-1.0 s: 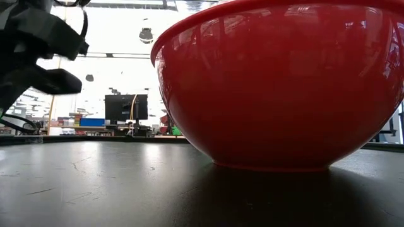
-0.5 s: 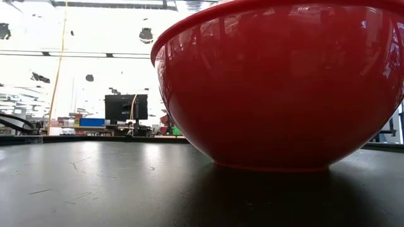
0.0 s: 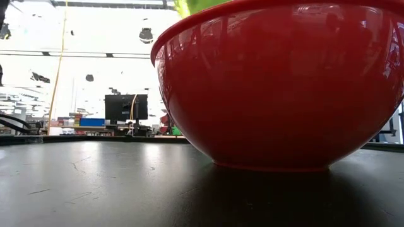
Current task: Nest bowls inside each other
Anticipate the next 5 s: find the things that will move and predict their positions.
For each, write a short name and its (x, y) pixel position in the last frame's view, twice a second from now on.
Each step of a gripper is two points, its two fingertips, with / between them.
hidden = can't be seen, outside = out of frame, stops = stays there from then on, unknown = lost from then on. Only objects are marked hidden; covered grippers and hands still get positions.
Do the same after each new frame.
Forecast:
black robot gripper: outside (247, 49)/(252, 45) (247, 65)/(252, 61) (243, 69)/(253, 64) (240, 71)/(255, 63) (222, 44)/(234, 39) (175, 36)/(177, 31) (135, 44)/(133, 38) (117, 58)/(114, 54) (108, 77)/(105, 75) (100, 96)/(98, 94)

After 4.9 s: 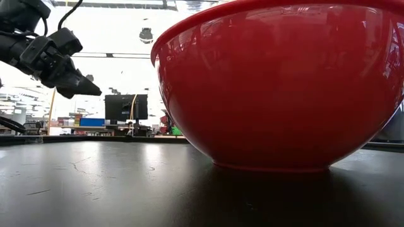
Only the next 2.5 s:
black robot gripper: (102, 93)/(100, 91) (95, 104)/(93, 102) (92, 109)/(90, 107) stops

